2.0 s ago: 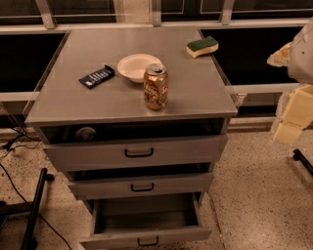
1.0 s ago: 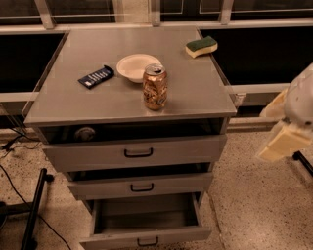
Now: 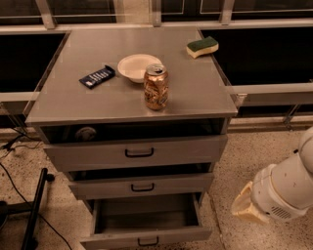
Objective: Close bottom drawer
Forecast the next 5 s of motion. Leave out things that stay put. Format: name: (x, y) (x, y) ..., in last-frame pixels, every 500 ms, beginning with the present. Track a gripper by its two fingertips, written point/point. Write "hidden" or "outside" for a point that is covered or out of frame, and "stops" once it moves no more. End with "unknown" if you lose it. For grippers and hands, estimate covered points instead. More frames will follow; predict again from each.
robot gripper with yellow fingers: (232, 208)/(232, 213) (227, 224)/(228, 227) (223, 240)/(224, 241) (219, 248)/(220, 248) (213, 248)/(214, 248) (207, 245)/(208, 248) (203, 242)/(204, 247) (201, 244)/(201, 248) (197, 246)/(197, 248) (193, 248)/(193, 248) (191, 248)/(191, 248)

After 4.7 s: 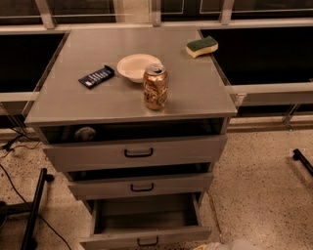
grey drawer with black handle: (146, 223) (146, 223) (146, 223) (146, 223) (146, 223) (146, 223) (146, 221) (146, 218) (146, 213) (145, 208) (145, 206)
robot gripper with yellow fingers: (191, 248)/(192, 248) (190, 248)/(191, 248) (189, 248)/(189, 248) (184, 245)/(184, 248) (182, 244)/(181, 248) (180, 240)/(179, 244) (178, 237)/(177, 240) (176, 232)/(175, 235) (175, 223)/(174, 226) (174, 216)/(172, 218) (173, 211)/(171, 213)

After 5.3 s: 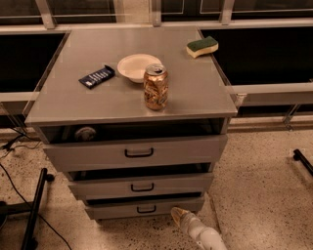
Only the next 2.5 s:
robot gripper with yellow fingers: (173, 208)/(171, 211) (172, 210)/(170, 213) (171, 212)/(169, 215) (175, 217)/(173, 222) (179, 221)/(178, 228) (182, 225)/(180, 232)

